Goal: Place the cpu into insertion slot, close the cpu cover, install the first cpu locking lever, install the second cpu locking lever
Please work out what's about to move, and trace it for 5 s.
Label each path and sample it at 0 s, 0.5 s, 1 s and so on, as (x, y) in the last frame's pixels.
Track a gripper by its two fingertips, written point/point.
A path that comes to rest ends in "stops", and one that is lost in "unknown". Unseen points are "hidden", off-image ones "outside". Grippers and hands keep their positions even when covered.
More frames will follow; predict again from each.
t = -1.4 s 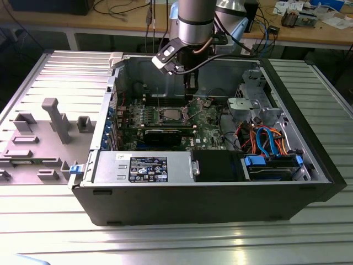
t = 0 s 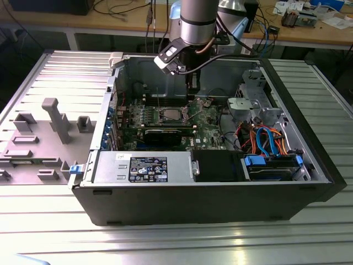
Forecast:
gripper: (189, 99)/(189, 99) (191, 99)/(190, 99) (192, 99)/(192, 99) (193, 99)/(193, 99) (195, 99)/(195, 99) (196, 99)/(196, 99) (197, 99)/(197, 99) (198, 99)/(198, 99) (202, 100)/(202, 99) (207, 101)/(207, 100) (208, 103)/(208, 103)

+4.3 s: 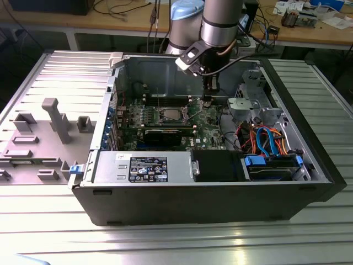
gripper: (206, 100)/(206, 100) (208, 102)/(208, 102) (208, 104)/(208, 104) (206, 104)/(206, 104) (205, 104)/(205, 104) (205, 104)/(205, 104) (204, 104)/(204, 104) (203, 104)/(203, 104) (202, 104)/(202, 104) (201, 104)/(201, 104) (199, 104)/(199, 104)

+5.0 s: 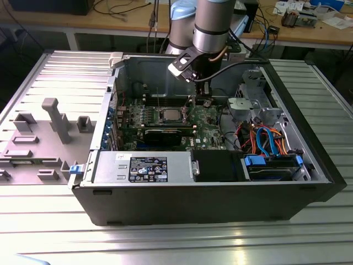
metal CPU socket cover: (189, 107) (188, 107) (188, 106) (187, 106) (187, 106) (186, 106) (182, 108) (179, 110) (176, 112) (172, 114) (172, 114)
gripper: (199, 104)/(199, 104) (198, 104)/(198, 104) (197, 104)/(197, 104) (196, 104)/(196, 104) (195, 104)/(195, 104) (194, 104)/(194, 104) (192, 104)/(192, 104) (190, 104)/(190, 104) (190, 104)/(190, 104) (186, 105)/(186, 105) (176, 107)/(176, 106)

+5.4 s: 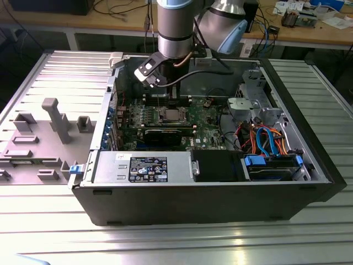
gripper: (171, 108)/(171, 108) (166, 110)/(166, 110) (165, 113)/(165, 112) (165, 114)/(165, 114) (165, 112)/(165, 112) (169, 112)/(168, 112) (172, 112)/(172, 112) (173, 112)/(173, 112) (173, 112)/(173, 112) (173, 112)/(173, 112) (173, 106)/(173, 106)

